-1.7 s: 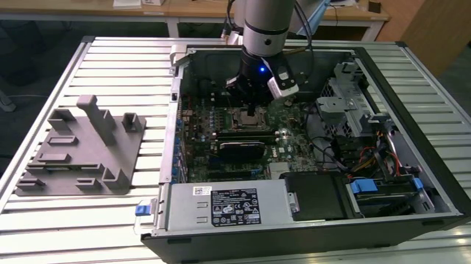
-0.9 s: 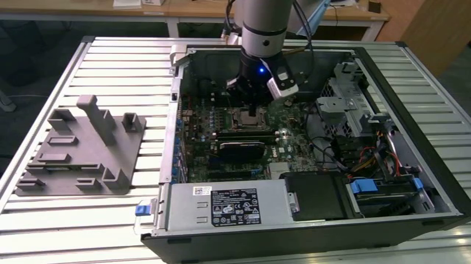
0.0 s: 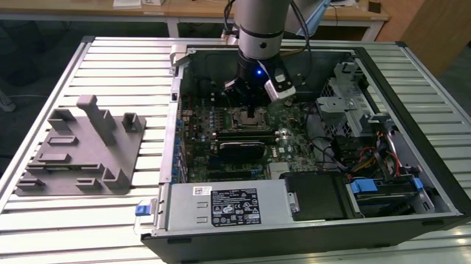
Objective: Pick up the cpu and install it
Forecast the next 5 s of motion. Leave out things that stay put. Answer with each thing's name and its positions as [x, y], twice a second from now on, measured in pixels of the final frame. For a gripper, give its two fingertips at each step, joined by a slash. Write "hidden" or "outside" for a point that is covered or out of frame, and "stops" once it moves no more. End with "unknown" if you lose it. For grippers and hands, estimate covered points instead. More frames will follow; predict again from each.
gripper: [250, 115]/[249, 115] [247, 116]/[246, 116] [243, 116]/[243, 116] [241, 117]/[241, 117] [239, 118]/[239, 118] [238, 118]/[237, 118] stops

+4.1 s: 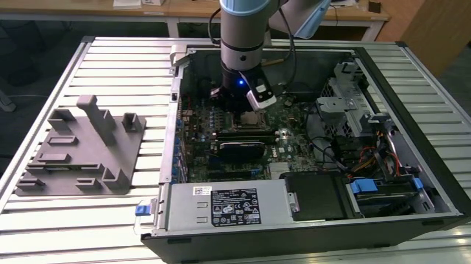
gripper: [236, 120]/[236, 120] [236, 120]/[236, 120] [236, 120]/[235, 120] [234, 120]/[234, 120] [234, 120]/[234, 120] [235, 117]/[234, 117] [235, 113]/[235, 113] [235, 108]/[235, 108] [235, 106]/[235, 106] [236, 106]/[236, 106] [241, 106]/[241, 106]

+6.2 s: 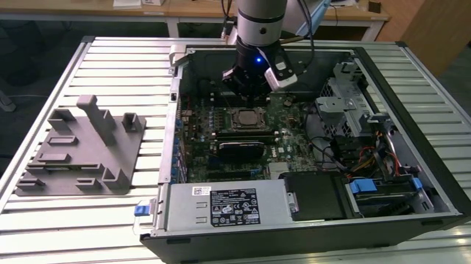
gripper: [249, 106]/[249, 106] [249, 106]/[249, 106] [249, 106]/[248, 106] [246, 106]/[246, 106] [242, 106]/[242, 106] [239, 106]/[238, 106] [235, 106]/[235, 106] [231, 106]/[231, 106] [224, 106]/[224, 106] [219, 106]/[218, 106] [217, 103]/[217, 103]

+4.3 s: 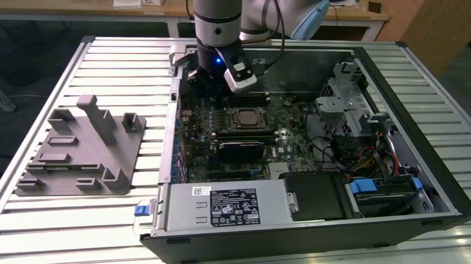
gripper: [220, 106]/[219, 106] [218, 104]/[217, 104] [217, 101]/[216, 101] [216, 97]/[216, 97] [216, 95]/[215, 95] [215, 94]/[215, 94] [215, 92]/[215, 92] [215, 92]/[215, 92] [215, 92]/[215, 92] [218, 92]/[218, 92] [221, 92]/[221, 92]

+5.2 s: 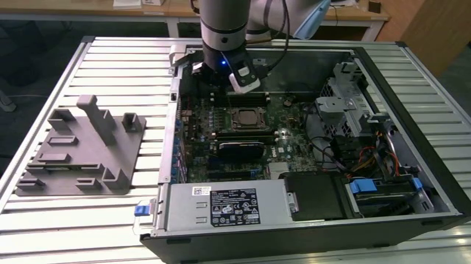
thin metal CPU socket lever: [230, 100] [232, 100] [233, 100] [233, 100] [235, 101] [237, 101] [240, 102] stops
gripper: [223, 92]/[222, 92] [225, 92]/[225, 92] [226, 93]/[225, 93] [226, 93]/[225, 93] [227, 93]/[227, 93] [230, 93]/[230, 93] [232, 93]/[232, 93] [232, 93]/[232, 93] [233, 93]/[233, 93] stops

